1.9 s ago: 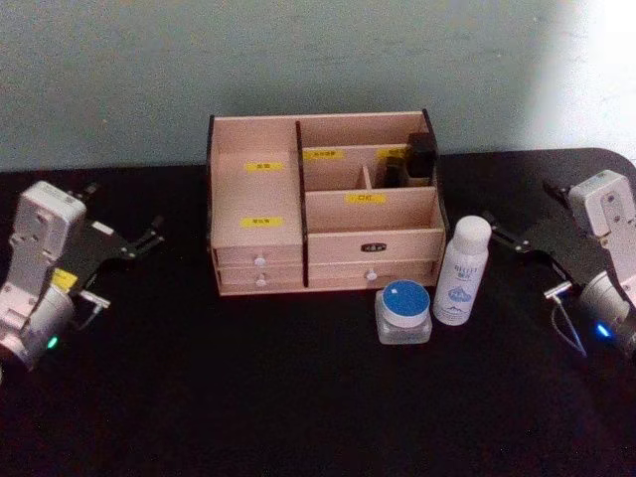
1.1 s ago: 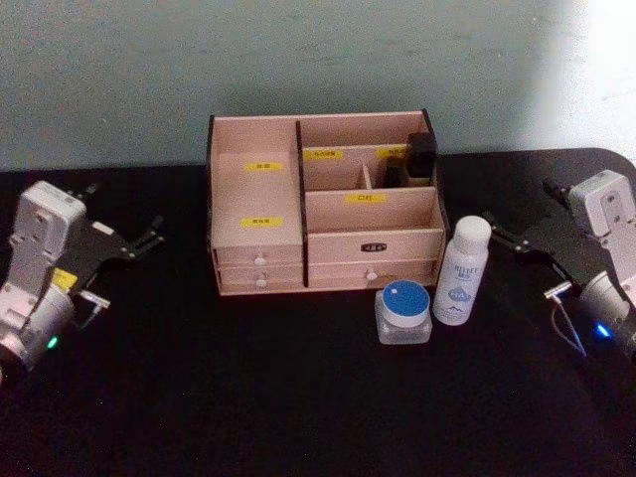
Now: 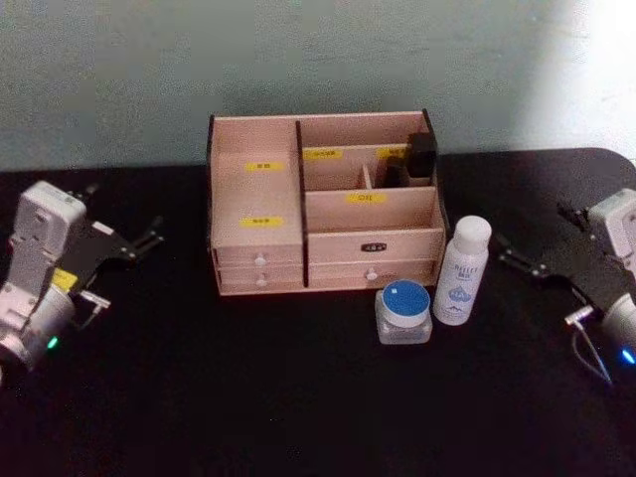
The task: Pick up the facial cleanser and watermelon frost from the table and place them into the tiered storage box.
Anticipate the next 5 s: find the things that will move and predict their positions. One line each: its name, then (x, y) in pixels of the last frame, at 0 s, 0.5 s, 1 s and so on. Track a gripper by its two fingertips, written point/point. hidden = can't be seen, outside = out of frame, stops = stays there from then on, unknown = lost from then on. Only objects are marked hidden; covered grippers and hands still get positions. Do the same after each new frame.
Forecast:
white spray bottle: (462, 271) (462, 271) (462, 271) (462, 271) (462, 271) (462, 271) (467, 267) (444, 230) (415, 185) (386, 140) (371, 135)
robot's right gripper: (504, 240)/(562, 206) (489, 295)/(543, 256) (461, 281)/(514, 251) (445, 271)/(497, 242) (442, 270)/(493, 241) (450, 264)/(484, 245) (455, 261)/(486, 244) (473, 215)/(506, 195) (434, 159)/(465, 138) (379, 126)/(408, 107) (350, 115)/(377, 96)

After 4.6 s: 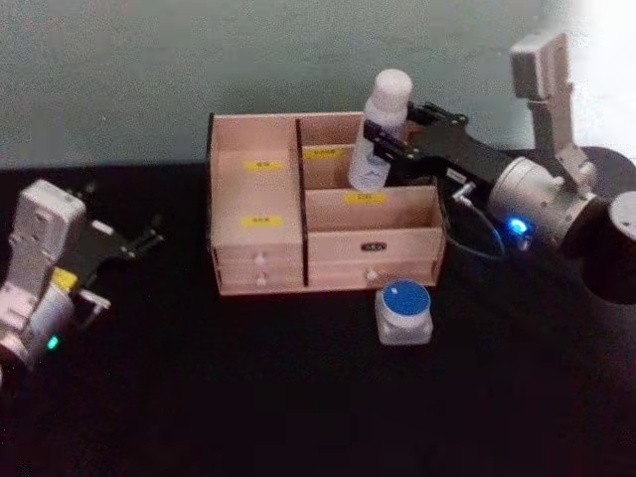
white spray bottle: (380, 131) (369, 135) (357, 140) (349, 147) (346, 161) stops
robot's right gripper: (370, 124)/(398, 105) (348, 115)/(375, 96) (343, 124)/(370, 106) (338, 145)/(364, 128) (336, 154)/(361, 136) (331, 157)/(368, 132) (330, 158)/(373, 128) (356, 182)/(400, 148) (389, 255)/(432, 215) (403, 323)/(444, 282) (401, 327)/(442, 288)

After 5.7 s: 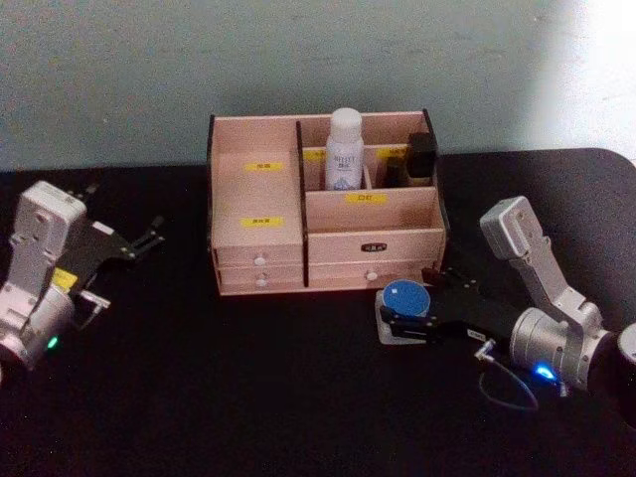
clear jar with blue lid: (403, 313) (403, 313) (406, 310) (404, 299) (400, 285) (396, 272) (351, 230) (306, 189) (275, 173) (268, 181) (267, 192)
robot's right gripper: (385, 309)/(425, 272) (383, 308)/(424, 270) (385, 305)/(422, 272) (388, 301)/(417, 275) (389, 297)/(418, 270) (376, 264)/(407, 234) (338, 216)/(369, 184) (290, 171)/(320, 141) (252, 160)/(282, 133) (247, 176)/(276, 150) (248, 185)/(276, 159)

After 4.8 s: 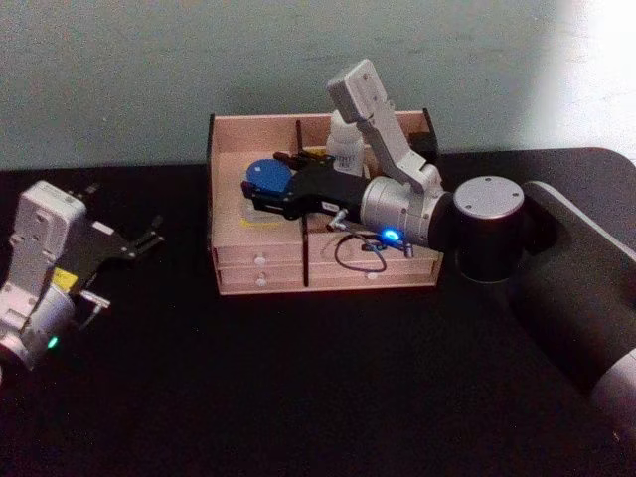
robot's right gripper: (248, 183)/(276, 157) (248, 185)/(277, 159) (244, 190)/(283, 154) (246, 167)/(288, 130) (299, 94)/(349, 60) (427, 93)/(487, 71) (480, 179)/(540, 167) (471, 225)/(529, 214) stops

